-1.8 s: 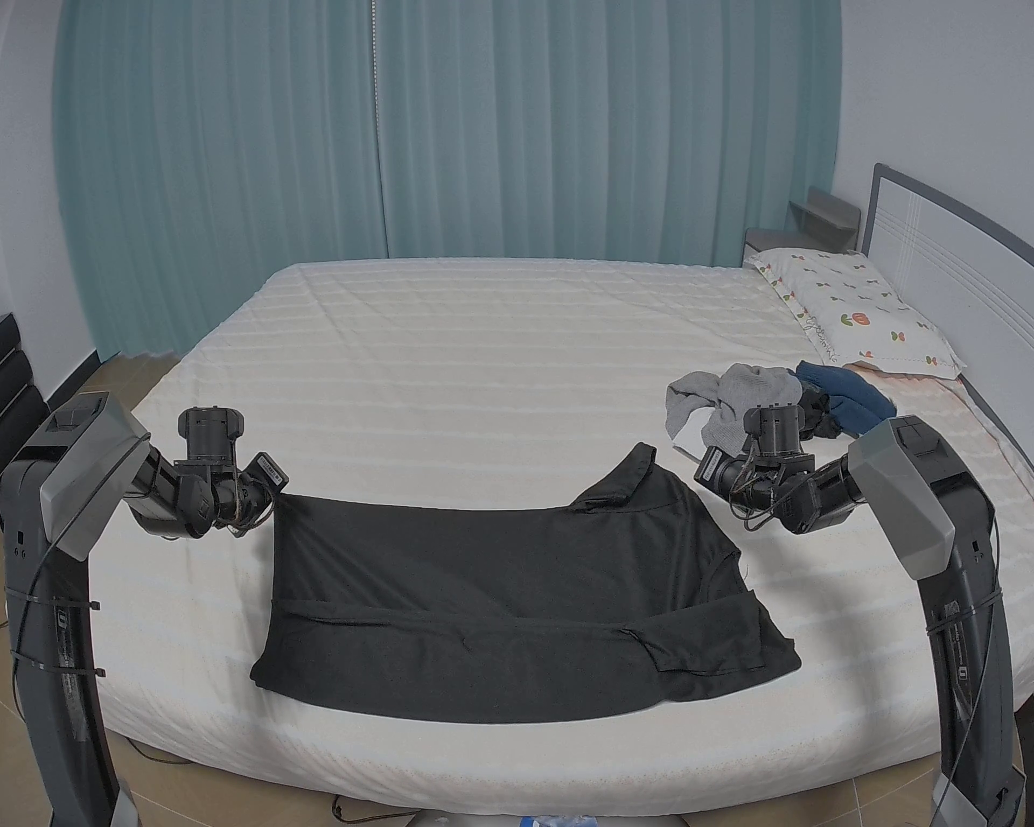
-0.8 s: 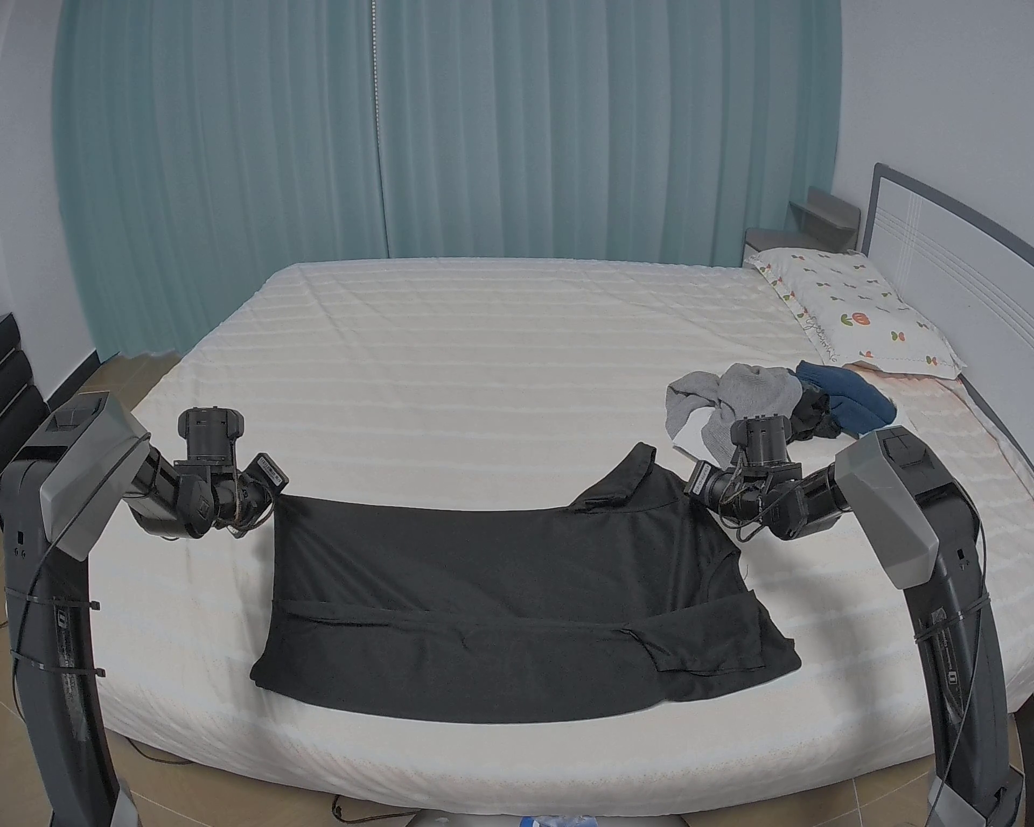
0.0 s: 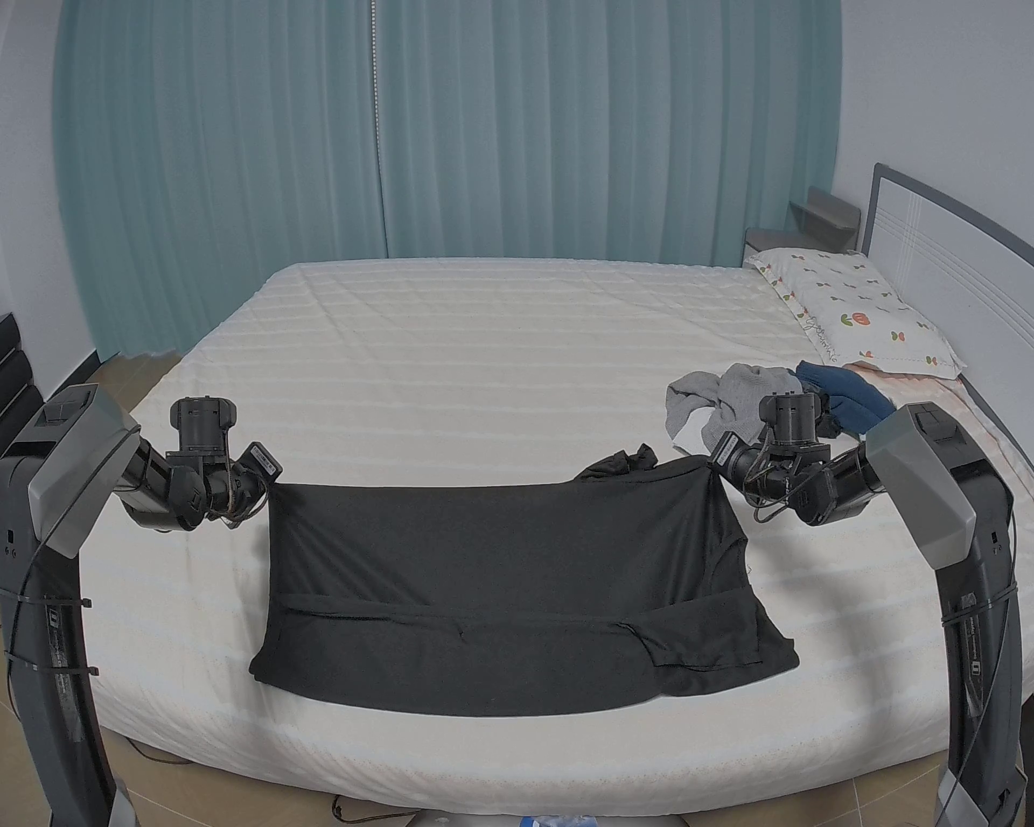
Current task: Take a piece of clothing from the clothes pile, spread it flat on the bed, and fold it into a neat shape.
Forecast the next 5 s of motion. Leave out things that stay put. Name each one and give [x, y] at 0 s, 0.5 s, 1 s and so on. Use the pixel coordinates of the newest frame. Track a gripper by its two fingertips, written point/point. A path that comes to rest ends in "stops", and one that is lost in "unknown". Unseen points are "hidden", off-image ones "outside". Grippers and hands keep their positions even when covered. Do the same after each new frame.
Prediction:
black T-shirt: [522, 586] [523, 585] [525, 583] [525, 582] [524, 585] [525, 598] [528, 611] [530, 620] stops
robot's left gripper: [269, 484]/[271, 481] [265, 484]/[268, 482] [265, 490]/[268, 487] [265, 488]/[267, 486] [264, 486]/[267, 483] [264, 501]/[267, 499] [261, 538]/[264, 537] [255, 573]/[258, 573] [251, 592]/[261, 593] [217, 574]/[278, 574] [244, 550]/[297, 520]
robot's right gripper: [717, 455]/[720, 457] [729, 459]/[731, 461] [732, 450]/[734, 451] [727, 453]/[729, 455] [733, 452]/[735, 454] [732, 480]/[734, 482] [735, 515]/[738, 516] [746, 555]/[749, 555] [738, 570]/[753, 573] [723, 526]/[767, 557] [724, 508]/[759, 554]

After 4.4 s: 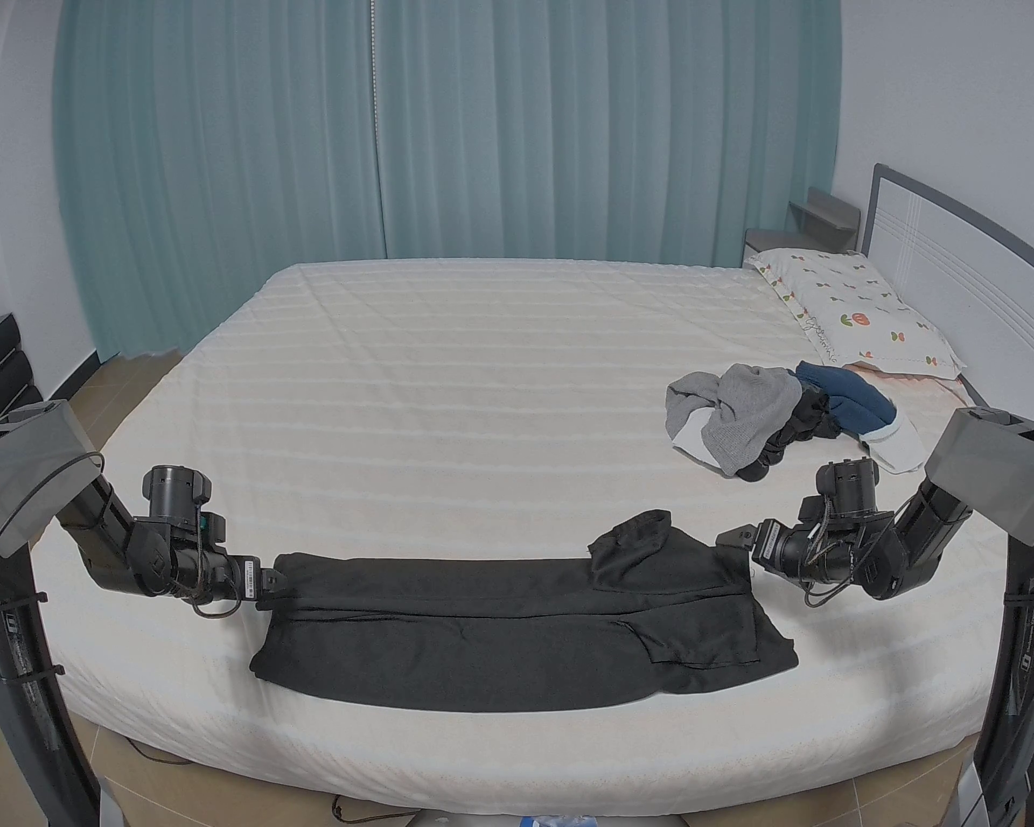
robot's left gripper: [221, 580]/[282, 583] [235, 550]/[289, 524] [272, 564]/[316, 537] [284, 547]/[286, 544] [274, 539]/[277, 537] [272, 542]/[275, 540] [252, 560]/[301, 522] stops
robot's right gripper: [722, 533]/[768, 560] [724, 508]/[760, 553] [729, 511]/[761, 560] [723, 510]/[754, 558] [725, 527]/[737, 543] [736, 528]/[739, 531] [723, 495]/[763, 535] [681, 506]/[729, 534] [694, 537]/[704, 541] [714, 549]/[717, 550] [726, 570]/[729, 571]

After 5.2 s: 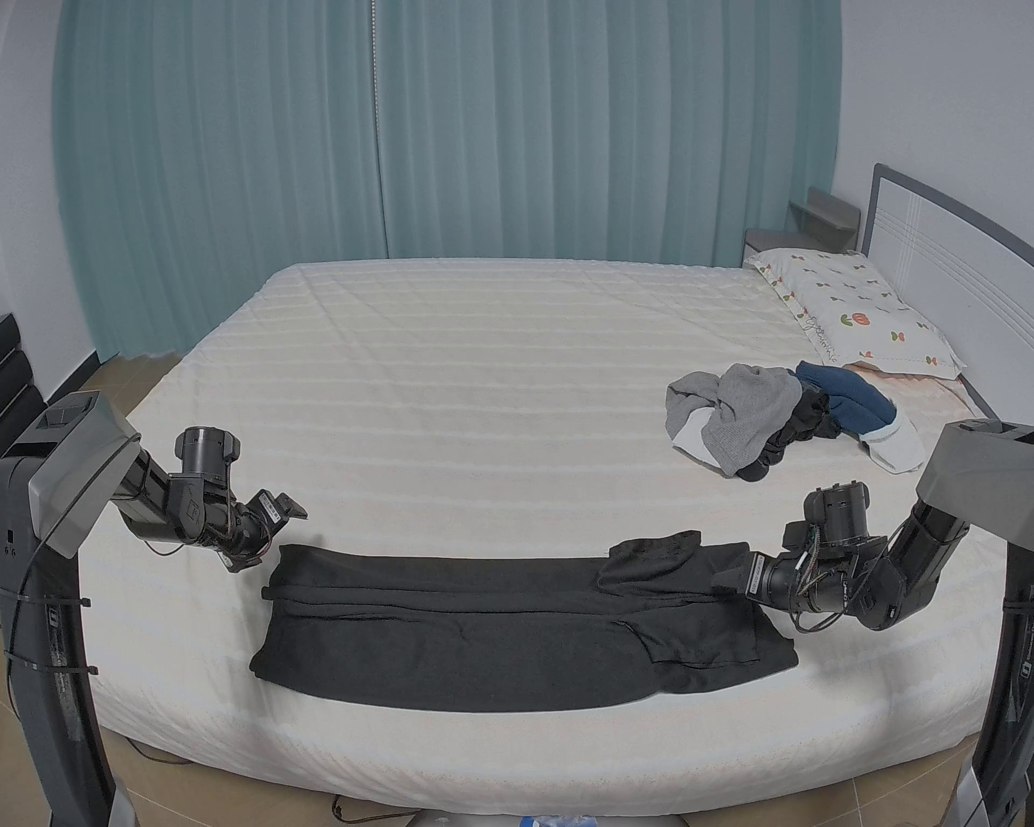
robot's left gripper: [260, 559]/[303, 517] [260, 559]/[303, 517] [259, 559]/[303, 517] [260, 560]/[303, 518] [260, 560]/[303, 517] [259, 559]/[303, 517] [258, 559]/[301, 517] [256, 559]/[299, 517] [255, 558]/[297, 516] [240, 558]/[284, 515] [238, 557]/[286, 515]
robot's right gripper: [717, 572]/[738, 580] [675, 507]/[728, 532] [608, 502]/[669, 523] [608, 529]/[649, 537] [621, 523]/[625, 524] [594, 515]/[618, 519] [608, 505]/[671, 520] [673, 524]/[731, 543] [694, 546]/[710, 551] [725, 560]/[728, 561] [705, 530]/[757, 561]

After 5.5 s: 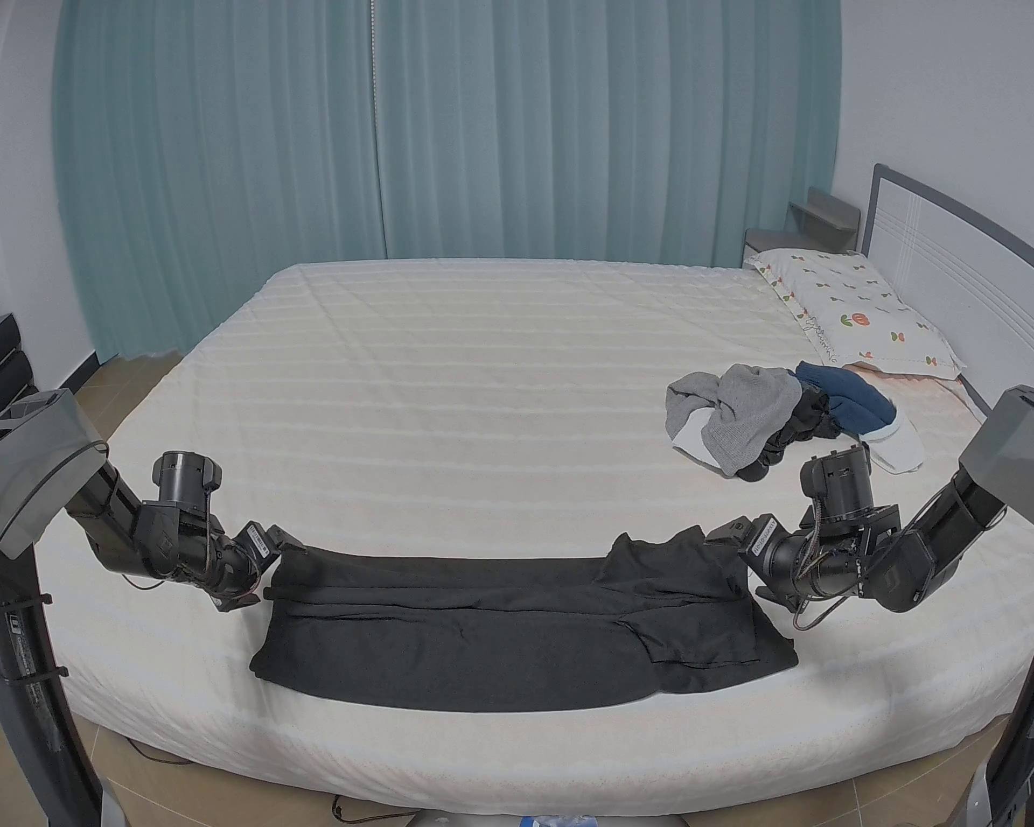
black T-shirt: [527, 623] [527, 623] [526, 623] [523, 622] [517, 618] [515, 617] [514, 614] [516, 585] [518, 580] [519, 583] [522, 612]
robot's left gripper: [258, 598]/[302, 552] [264, 606]/[311, 563] [281, 583]/[283, 580] [280, 548]/[283, 544] [280, 515]/[282, 511] [280, 508]/[282, 504] [279, 504]/[281, 501] [268, 476]/[270, 472] [257, 466]/[258, 462] [262, 479]/[264, 476] [262, 524]/[265, 521]
robot's right gripper: [713, 531]/[759, 582] [710, 530]/[755, 584] [693, 541]/[740, 592] [691, 545]/[738, 598] [689, 553]/[735, 605] [692, 558]/[723, 593] [709, 558]/[711, 560] [716, 455]/[718, 458] [717, 465]/[719, 467] [717, 461]/[719, 463] [721, 517]/[724, 519]

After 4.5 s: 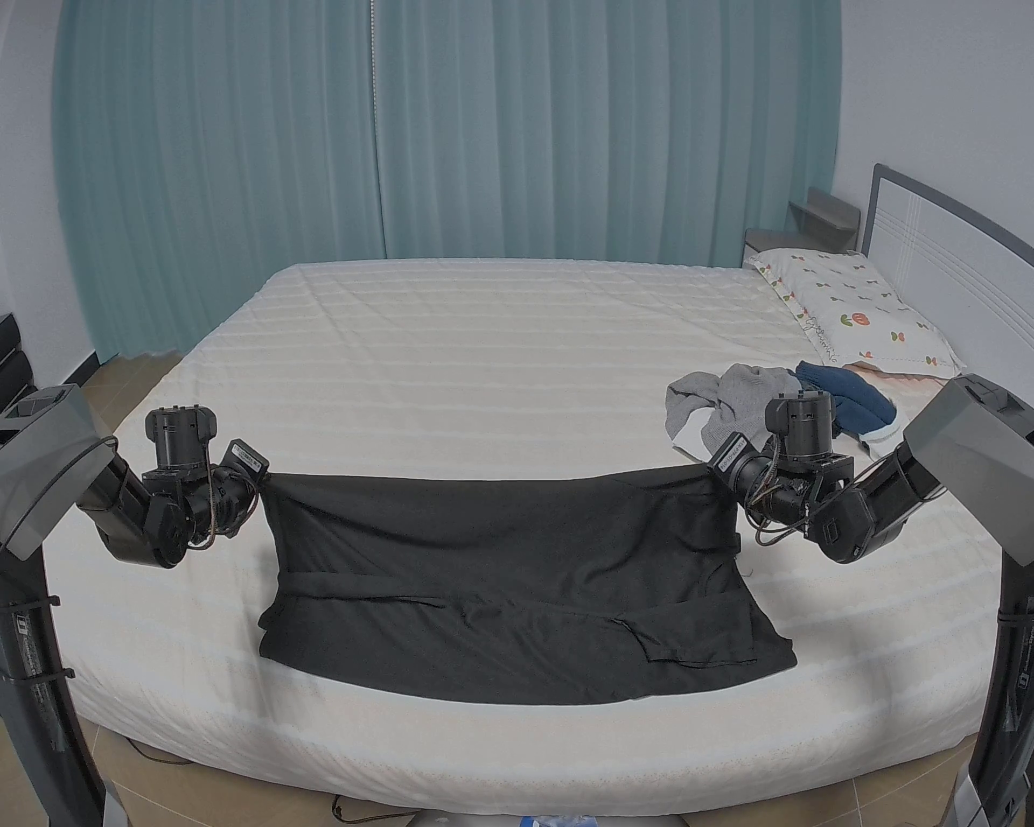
black T-shirt: [519, 583] [522, 612] [525, 622] stops
robot's left gripper: [262, 479]/[264, 476] [262, 524]/[265, 521] [269, 583]/[272, 582] [240, 592]/[292, 557] [253, 561]/[295, 514] [279, 559]/[305, 532] [278, 552]/[280, 549] [264, 565]/[288, 537] [251, 592]/[294, 549] [247, 620]/[296, 593] [271, 631]/[294, 621]
robot's right gripper: [717, 461]/[719, 463] [721, 517]/[724, 519] [722, 582]/[725, 584] [703, 553]/[758, 587] [730, 522]/[766, 577] [747, 512]/[769, 572] [751, 529]/[772, 588] [749, 541]/[771, 600] stops

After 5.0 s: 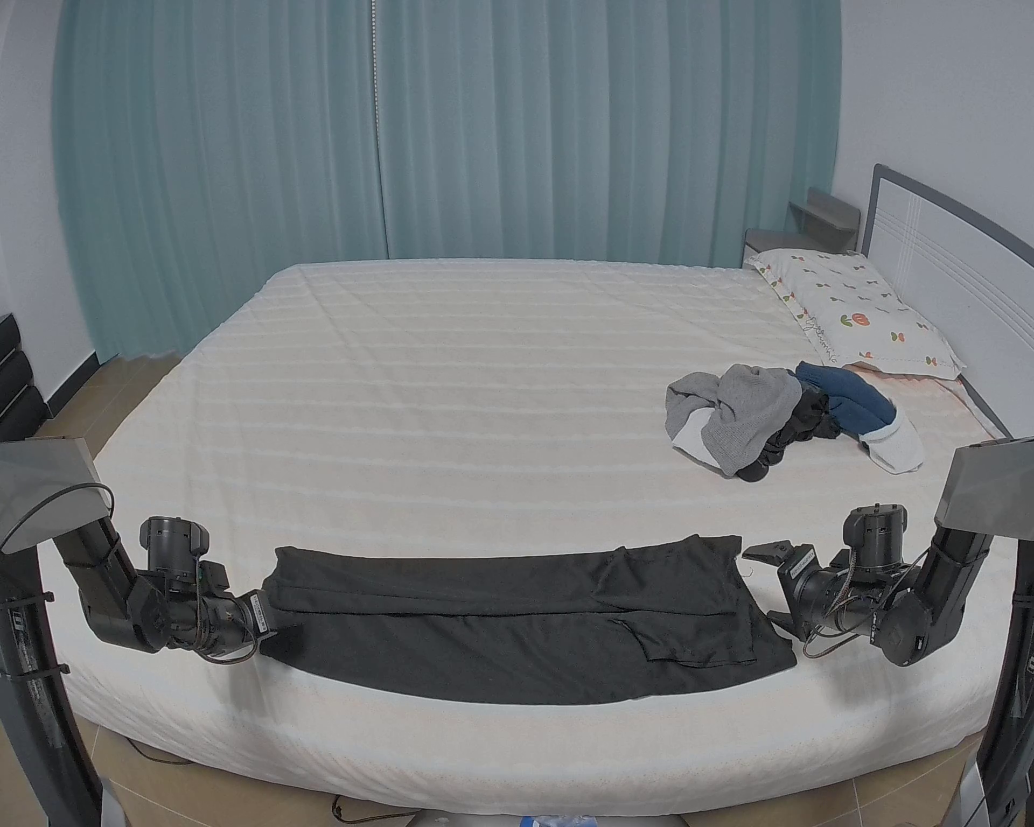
robot's left gripper: [271, 631]/[294, 621] [271, 639]/[274, 638] [241, 647]/[290, 634] [241, 614]/[289, 582] [260, 593]/[314, 575] [288, 600]/[309, 594] [292, 599]/[297, 597] [287, 591]/[293, 590] [265, 600]/[320, 584] [291, 590]/[296, 589] [285, 585]/[290, 584]

